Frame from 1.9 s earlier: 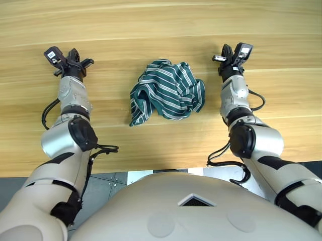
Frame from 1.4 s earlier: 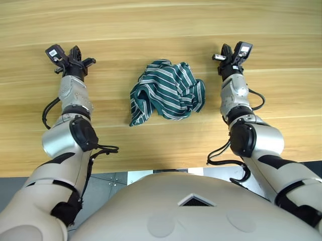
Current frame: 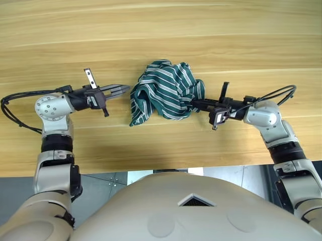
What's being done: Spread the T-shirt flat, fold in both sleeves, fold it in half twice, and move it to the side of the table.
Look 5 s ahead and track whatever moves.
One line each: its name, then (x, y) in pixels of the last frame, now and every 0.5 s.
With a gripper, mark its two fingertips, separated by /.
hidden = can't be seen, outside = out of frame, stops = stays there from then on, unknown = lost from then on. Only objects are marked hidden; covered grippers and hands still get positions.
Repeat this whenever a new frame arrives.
left gripper: (129, 86)/(129, 88) (135, 97)/(135, 100) (138, 105)/(138, 107) (130, 97)/(129, 100) (131, 88)/(131, 91) (133, 91)/(133, 102) (133, 98)/(129, 119) (129, 99)/(125, 119) (124, 101)/(121, 119) (125, 98)/(124, 101) (129, 97)/(128, 100)
right gripper: (191, 102)/(191, 104) (190, 96)/(190, 98) (192, 90)/(192, 92) (207, 87)/(207, 90) (222, 83)/(222, 86) (211, 80)/(209, 88) (205, 100)/(203, 118) (207, 108)/(206, 121) (209, 116)/(208, 124) (206, 121)/(206, 124) (204, 120)/(204, 123)

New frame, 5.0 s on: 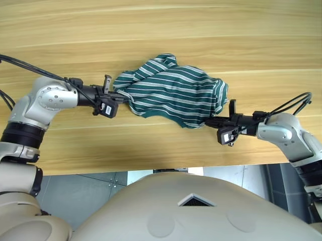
green striped T-shirt: (172, 93) (179, 69) (176, 60) (157, 125) (173, 95) (189, 65) (174, 90) (174, 96) (173, 96) (168, 101) (163, 106)
left gripper: (129, 97)/(128, 100) (118, 60)/(118, 63) (72, 28)/(72, 33) (46, 72)/(45, 77) (89, 86)/(88, 90) (132, 100)/(131, 102) (130, 130)/(129, 132) (121, 137)/(117, 148) (118, 97)/(119, 108) (116, 107)/(116, 113) (113, 132)/(112, 134)
right gripper: (204, 120)/(204, 123) (255, 55)/(255, 58) (301, 24)/(299, 29) (285, 93)/(286, 97) (275, 71)/(274, 75) (264, 48)/(263, 52) (226, 112)/(226, 115) (214, 148)/(219, 163) (261, 74)/(246, 110) (243, 40)/(231, 64) (204, 23)/(204, 26)

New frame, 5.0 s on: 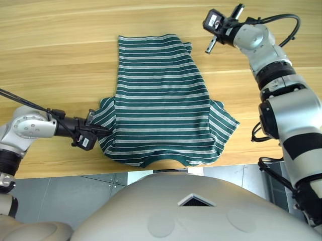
green striped T-shirt: (163, 106) (163, 108) (163, 108) (163, 108) (165, 107) (169, 105) (173, 104) (176, 100) (179, 94) (163, 92) (144, 90)
left gripper: (113, 132)/(112, 134) (117, 137)/(116, 139) (120, 138)/(119, 140) (122, 138)/(122, 140) (124, 136)/(123, 138) (125, 132)/(125, 134) (126, 127)/(126, 129) (127, 124)/(126, 126) (127, 122)/(126, 124) (117, 104)/(117, 106) (107, 86)/(107, 88)
right gripper: (204, 23)/(204, 26) (181, 32)/(180, 34) (189, 51)/(189, 53) (180, 62)/(180, 64) (173, 71)/(173, 73) (190, 67)/(190, 69) (207, 63)/(206, 65) (211, 61)/(211, 63) (208, 59)/(207, 61) (233, 60)/(232, 62) (254, 58)/(253, 60)

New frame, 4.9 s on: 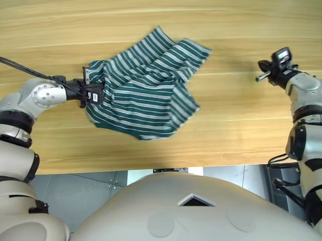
green striped T-shirt: (145, 90) (141, 90) (141, 90) (145, 91) (162, 97) (173, 100) (171, 96) (171, 98) (171, 97) (171, 96) (171, 94)
left gripper: (107, 86)/(107, 88) (105, 85)/(105, 88) (104, 86)/(104, 89) (108, 92)/(108, 94) (125, 116)/(125, 119) (126, 123)/(126, 125) (116, 115)/(115, 117) (116, 98)/(116, 100) (132, 63)/(132, 65) (146, 51)/(146, 53) (141, 56)/(141, 59)
right gripper: (259, 61)/(258, 63) (232, 56)/(231, 58) (191, 100)/(191, 102) (181, 110)/(181, 112) (218, 97)/(218, 99) (241, 110)/(241, 112) (240, 118)/(240, 120) (250, 97)/(249, 98) (241, 49)/(240, 51) (205, 36)/(205, 38) (203, 45)/(202, 47)

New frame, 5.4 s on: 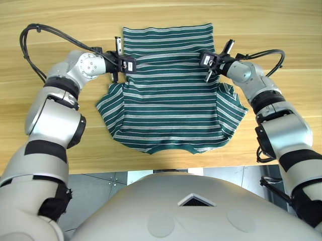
left gripper: (137, 61)/(137, 63) (135, 41)/(135, 49) (99, 64)/(101, 79) (90, 95)/(89, 119) (98, 85)/(95, 113) (108, 89)/(104, 112) (107, 99)/(104, 109) (108, 103)/(108, 105) (116, 100)/(116, 103) (124, 102)/(124, 104) (133, 104)/(132, 106)
right gripper: (201, 52)/(200, 55) (208, 27)/(207, 29) (226, 14)/(224, 15) (220, 17)/(219, 19) (215, 30)/(214, 32) (213, 34)/(211, 36) (210, 38)/(208, 40) (208, 42)/(207, 44) (207, 44)/(206, 46) (206, 45)/(205, 47) (205, 47)/(204, 49)

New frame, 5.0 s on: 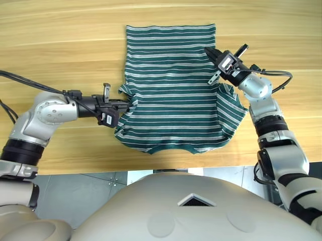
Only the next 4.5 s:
left gripper: (133, 104)/(132, 106) (141, 108)/(141, 110) (148, 105)/(148, 107) (151, 109)/(151, 114) (156, 91)/(156, 109) (158, 86)/(157, 109) (160, 82)/(159, 109) (161, 78)/(160, 109) stops
right gripper: (205, 47)/(204, 49) (204, 47)/(202, 49) (201, 48)/(200, 50) (202, 45)/(200, 48) (211, 42)/(207, 48) (222, 63)/(218, 71) (233, 84)/(229, 93) (242, 102)/(238, 111) (245, 102)/(241, 111) (247, 102)/(245, 110)

